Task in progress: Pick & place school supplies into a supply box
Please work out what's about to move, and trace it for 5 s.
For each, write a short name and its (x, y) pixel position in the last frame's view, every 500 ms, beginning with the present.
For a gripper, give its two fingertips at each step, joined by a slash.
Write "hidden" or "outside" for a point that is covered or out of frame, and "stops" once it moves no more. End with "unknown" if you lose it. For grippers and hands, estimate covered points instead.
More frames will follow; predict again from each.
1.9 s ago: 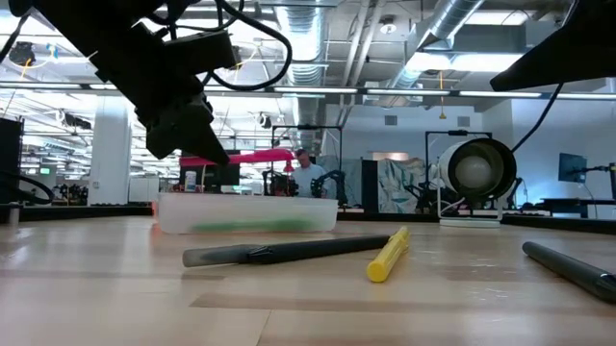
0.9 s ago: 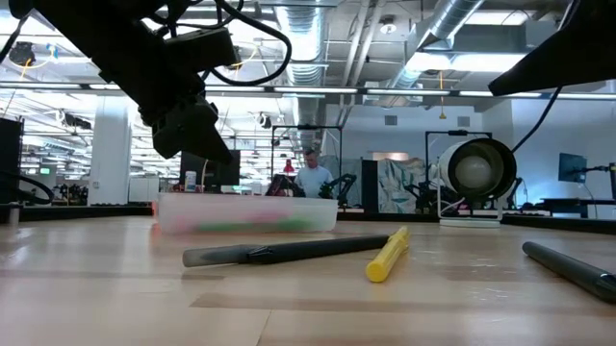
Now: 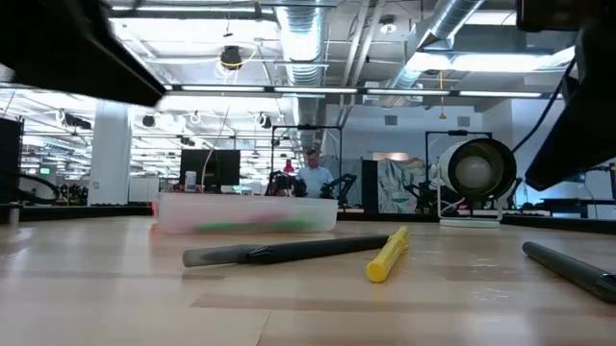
slim black pen: (577, 271) (577, 271) (589, 271) (589, 271) (585, 270) (555, 260) (525, 250) (525, 250) (525, 250) (523, 250) (513, 240)
robot's left gripper: (168, 96)/(164, 103) (30, 43)/outside outside outside (12, 34)/outside (49, 54)/(23, 67) (116, 96)/(107, 113) (119, 99)/(110, 117) (120, 104)/(109, 122) (116, 114)/(103, 132) (114, 108)/(97, 122)
robot's right gripper: (533, 180)/(532, 184) (511, 203)/(526, 215) (521, 208)/(536, 217) (585, 216)/(597, 221) (570, 257)/(580, 258) (553, 260)/(554, 256) (515, 238)/(510, 233) (518, 219)/(508, 209) (527, 266)/(513, 245) (519, 270)/(517, 268) (507, 259)/(506, 258)

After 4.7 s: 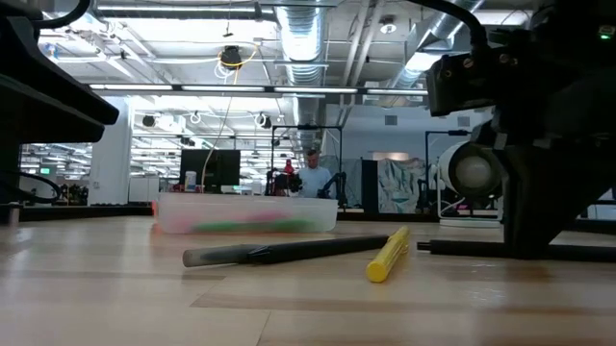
slim black pen: (522, 251) (507, 233) (476, 201) (370, 135) (295, 143) hidden hidden hidden hidden hidden hidden
robot's left gripper: (115, 116)/(101, 132) (115, 87)/(97, 100) (117, 76)/(99, 88) (100, 70)/(76, 79) (17, 44)/outside outside outside (40, 77)/outside (231, 146)/(219, 154) (267, 211)/(257, 222) (257, 218)/(243, 230)
robot's right gripper: (514, 269)/(512, 267) (507, 253)/(506, 252) (474, 200)/(474, 200) (362, 132)/(362, 132) (281, 144)/(281, 144) (273, 148)/(273, 147) (270, 157)/(272, 151) (258, 120)/(259, 114) (351, 50)/(348, 44) outside outside

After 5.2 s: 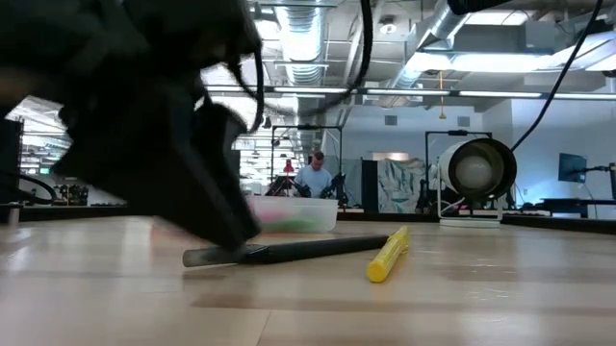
gray capped pen: (281, 251) (296, 253) (311, 255) (299, 249) (236, 244) (147, 246) (128, 247) (127, 246) (127, 246) (124, 246) (134, 230)
black retractable pen: (321, 248) (363, 256) (405, 264) (419, 264) stops
yellow highlighter: (389, 254) (436, 262) (483, 269) (504, 278) stops
robot's left gripper: (259, 231)/(242, 244) (257, 269)/(240, 291) (225, 285)/(220, 294) (224, 275)/(222, 280) (149, 282)/(147, 286) (100, 224)/(85, 235) (167, 213)/(154, 232) (172, 236)/(156, 254) (149, 251)/(138, 261) (130, 263)/(128, 264) (129, 247)/(129, 248)
robot's right gripper: (468, 4)/(455, 7) (465, 6)/(453, 9) outside/(469, 1) outside/(469, 1) outside/(469, 3) (476, 1)/(463, 7) stops

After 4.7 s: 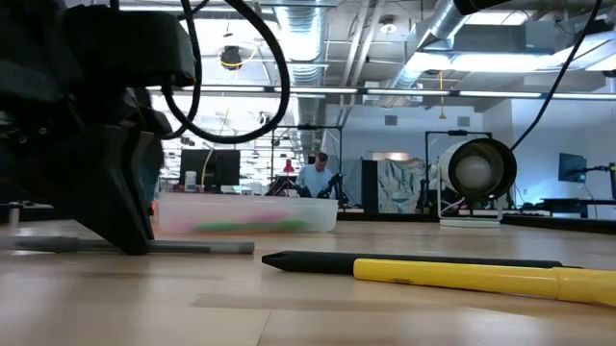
gray capped pen: (122, 246) (142, 220) (163, 194) (182, 172) (198, 169) (211, 170) (218, 191) (219, 219) stops
robot's left gripper: (132, 260)/(131, 261) (125, 235)/(124, 236) (148, 198)/(148, 198) (201, 173)/(201, 174) (248, 149)/(249, 150) (250, 167)/(250, 168) (248, 165)/(250, 175) (224, 163)/(222, 174) (147, 91)/(136, 100) (85, 44)/(63, 46) (93, 42)/(73, 45)
robot's right gripper: (476, 1)/(463, 7) (476, 1)/(462, 6) (476, 1)/(462, 6) (476, 1)/(462, 6) (476, 0)/(462, 6) (485, 65)/(474, 64) (484, 62)/(473, 62) (509, 104)/(488, 106) (439, 164)/(426, 162) (434, 252)/(419, 241) (429, 270)/(421, 260)

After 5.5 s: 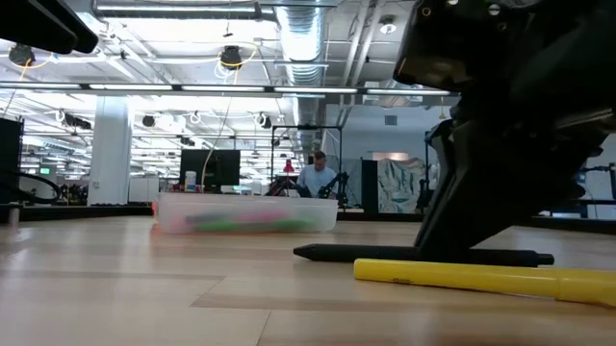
black retractable pen: (423, 256) (410, 235) (397, 213) (395, 207) (380, 185) (337, 154) (293, 151) (269, 157) (259, 184) (248, 215) (248, 215)
robot's left gripper: (92, 44)/(73, 46) (89, 92)/(74, 98) (78, 106)/(61, 113) (78, 105)/(62, 112) (78, 105)/(62, 111) (59, 98)/(38, 104) (24, 90)/outside (12, 88)/outside (12, 88)/outside (15, 87)/outside (29, 65)/(0, 68)
robot's right gripper: (422, 274)/(421, 272) (407, 247)/(407, 245) (397, 213)/(397, 213) (395, 205)/(395, 205) (384, 190)/(384, 190) (339, 150)/(339, 149) (282, 145)/(282, 144) (269, 160)/(271, 157) (266, 166)/(269, 161) (267, 152)/(270, 141) (329, 124)/(329, 114)

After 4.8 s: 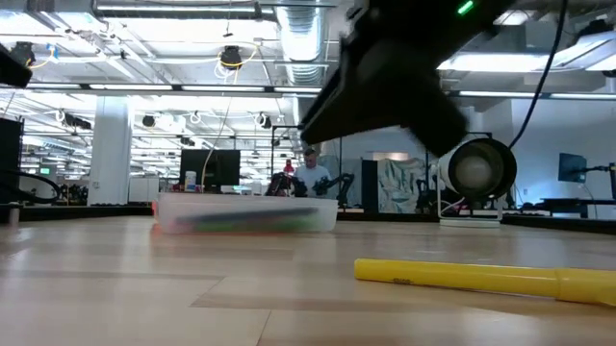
yellow highlighter: (506, 280) (506, 280) (506, 280) (506, 280) (506, 280) (520, 277) (536, 269) (514, 261) (433, 247) (413, 244) (410, 244)
robot's left gripper: (21, 78)/outside (51, 67)/(27, 71) (72, 95)/(54, 102) (71, 122)/(53, 130) (70, 122)/(52, 130) (70, 122)/(52, 130) (70, 122)/(51, 131) (70, 122)/(52, 131) (66, 126)/(46, 134) (59, 126)/(37, 133) (37, 121)/(9, 128)
robot's right gripper: (306, 138)/(306, 126) (404, 173)/(399, 165) (486, 189)/(467, 188) (493, 225)/(476, 221) (500, 247)/(481, 242) (516, 286)/(499, 278) (541, 303)/(537, 300) (492, 281)/(490, 279) (398, 202)/(397, 201) (388, 235)/(387, 231) (417, 261)/(414, 248)

